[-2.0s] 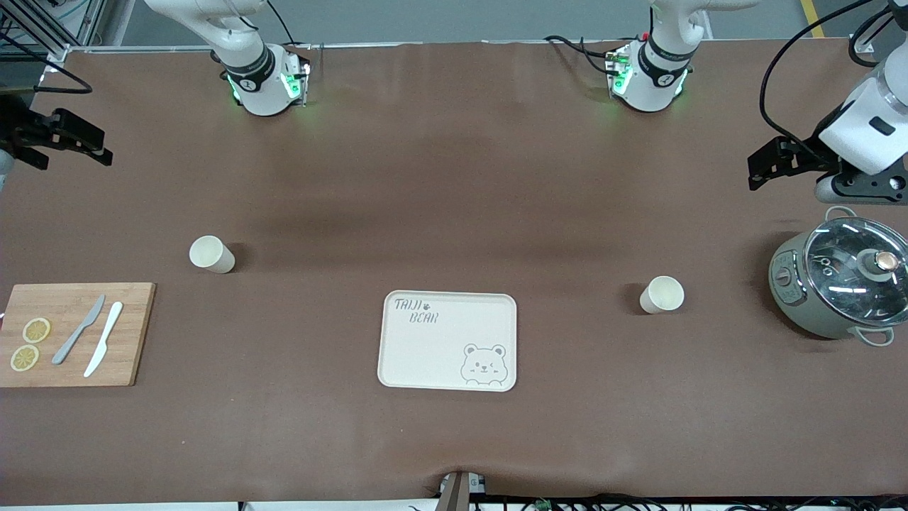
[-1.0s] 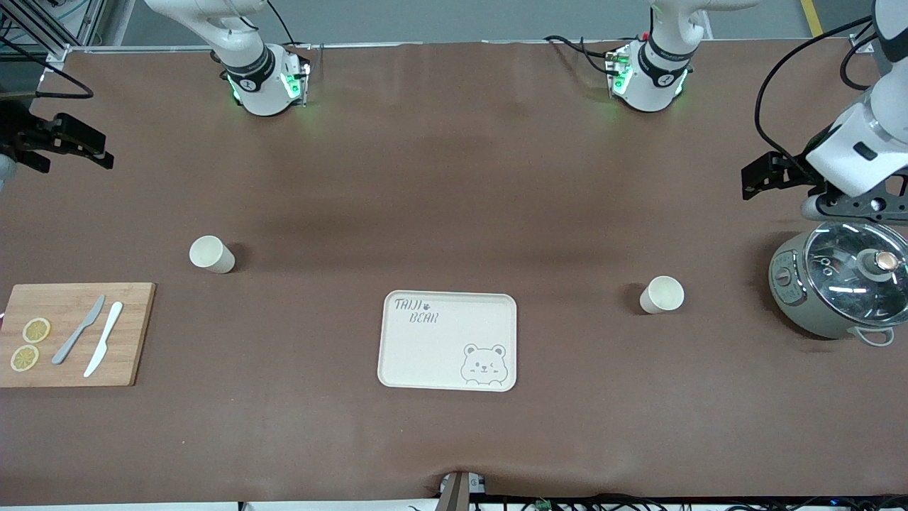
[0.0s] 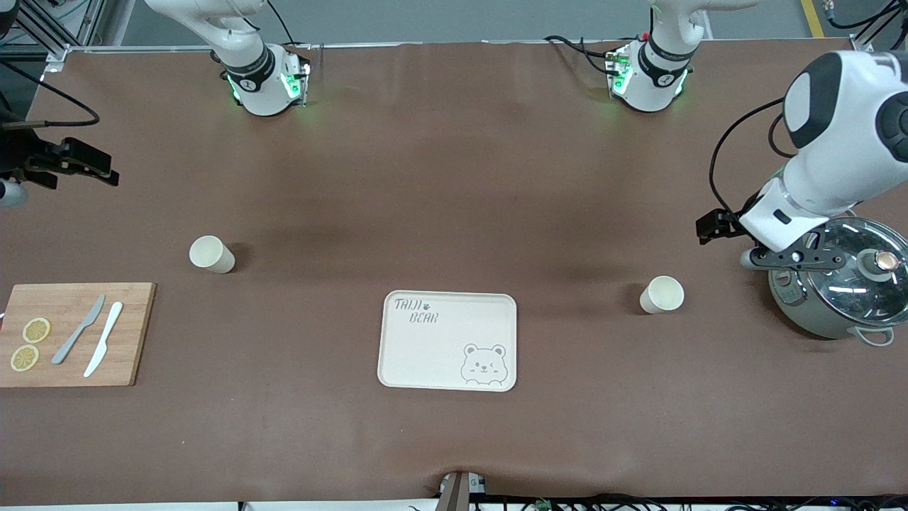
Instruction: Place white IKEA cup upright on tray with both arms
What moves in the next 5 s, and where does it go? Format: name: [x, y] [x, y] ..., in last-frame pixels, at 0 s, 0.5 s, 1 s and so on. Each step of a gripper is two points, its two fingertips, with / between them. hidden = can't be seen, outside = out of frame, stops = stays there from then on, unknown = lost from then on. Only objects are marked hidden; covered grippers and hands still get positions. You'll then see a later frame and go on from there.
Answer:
white cup: [211, 254] [211, 254] [211, 254] [211, 254] [212, 254] [214, 253] [214, 251] [199, 258] [227, 279] [285, 295] [342, 311]
white cup: [661, 295] [661, 295] [661, 295] [661, 295] [652, 293] [636, 290] [592, 282] [529, 275] [499, 288] [497, 298] [495, 309]
robot's left gripper: [704, 239]/[755, 241] [686, 265]/[731, 266] [673, 280]/[714, 280] [667, 287]/[699, 287] [668, 289]/[682, 289] [670, 290]/[671, 290] [606, 280]/[607, 280] [536, 269]/[538, 269] [508, 287]/[509, 286] [514, 310]/[515, 310] [504, 310]/[506, 309]
robot's right gripper: [58, 183]/[115, 180] [66, 204]/[120, 201] [110, 244]/[155, 243] [147, 246]/[186, 246] [176, 248]/[203, 248] [193, 252]/[203, 252] [198, 251]/[199, 251] [172, 258]/[173, 258] [210, 281]/[211, 281] [276, 300]/[277, 300] [341, 312]/[341, 312]

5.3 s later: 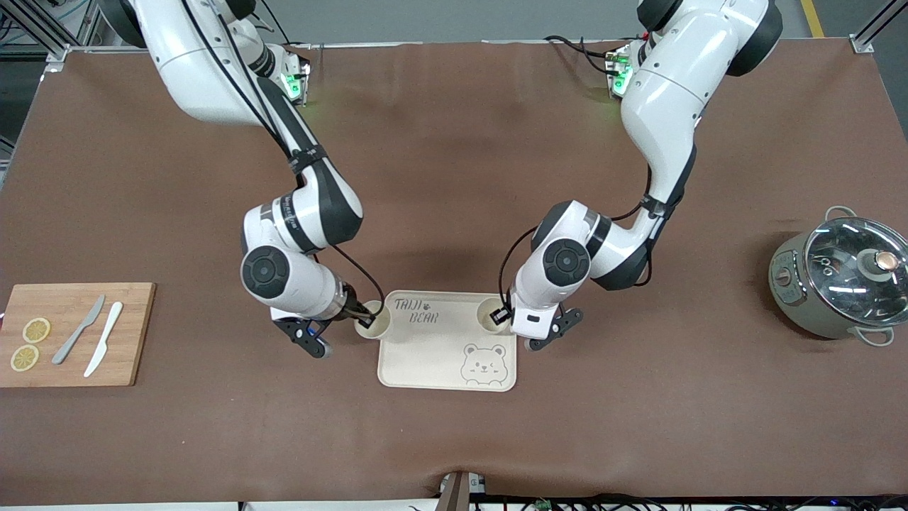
white cup: [373, 319] [401, 319] stops
robot's left gripper: [503, 315]/[513, 308] [511, 312]/[546, 294] [543, 301]/[584, 288] [612, 290]/[659, 279] [681, 257]/[735, 248] [729, 223]/[787, 211] [744, 201]/[804, 189] [764, 177]/[822, 170] [757, 165]/[816, 161] stops
robot's right gripper: [364, 312]/[364, 312] [390, 311]/[392, 312] [378, 300]/[402, 318] [314, 284]/[348, 314] [215, 241]/[257, 263] [119, 205]/[168, 214] [60, 179]/[115, 179] [40, 159]/[95, 157] [31, 154]/[89, 152] [22, 158]/[83, 157] [21, 158]/[83, 156]

